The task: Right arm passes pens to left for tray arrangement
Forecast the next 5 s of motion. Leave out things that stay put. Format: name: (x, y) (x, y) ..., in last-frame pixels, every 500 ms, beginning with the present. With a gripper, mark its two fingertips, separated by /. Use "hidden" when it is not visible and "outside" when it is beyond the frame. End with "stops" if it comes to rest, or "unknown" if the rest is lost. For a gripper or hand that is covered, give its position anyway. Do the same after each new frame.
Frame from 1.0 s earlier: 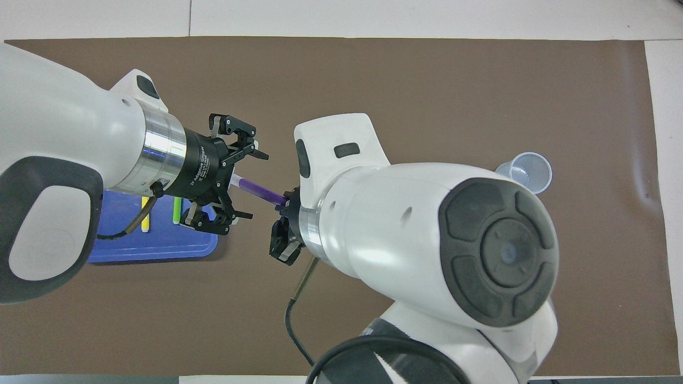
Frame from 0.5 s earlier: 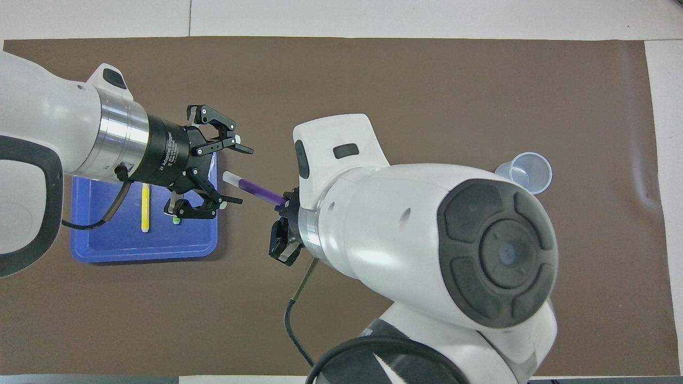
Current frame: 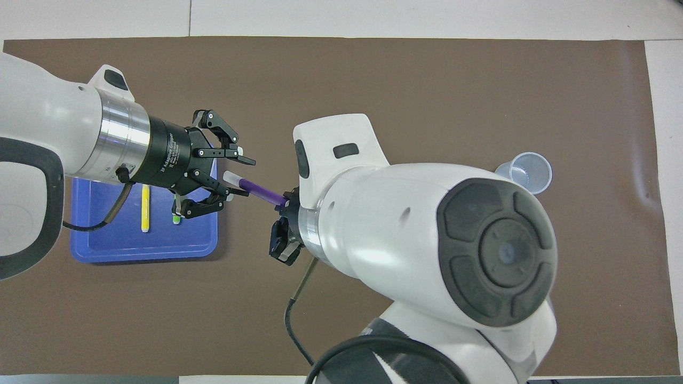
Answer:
purple pen: (256, 189) (260, 185) (261, 180) (245, 170) (173, 179) (86, 209) (97, 208) (104, 207) stops
robot's left gripper: (248, 161)/(242, 191) (248, 173)/(245, 186) (248, 173)/(245, 185) (243, 160)/(241, 171) (165, 156)/(160, 166) (78, 191)/(68, 193) (102, 188)/(94, 189) (110, 191)/(103, 192) (115, 192)/(87, 193) (119, 190)/(80, 192) (120, 180)/(78, 180)
robot's right gripper: (292, 197)/(286, 207) (296, 192)/(290, 201) (297, 189)/(289, 203) (328, 173)/(293, 228) (455, 119)/(408, 164) (563, 105)/(505, 128) (636, 133)/(574, 133) (652, 150)/(591, 146) (642, 156)/(583, 149) (646, 161)/(585, 154) (644, 167)/(584, 160)

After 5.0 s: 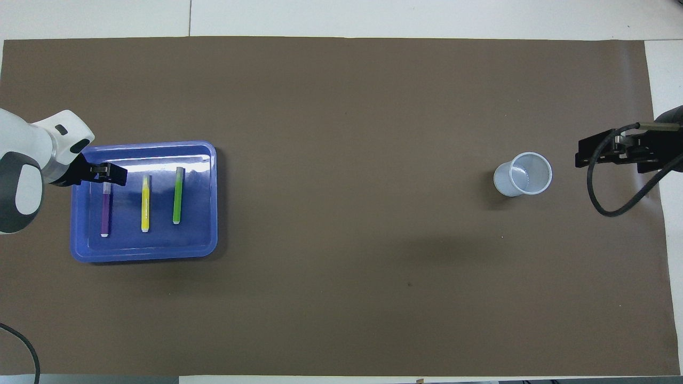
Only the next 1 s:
robot's left gripper: (120, 180)/(78, 180) (131, 187)/(85, 185) (82, 206)/(21, 202)

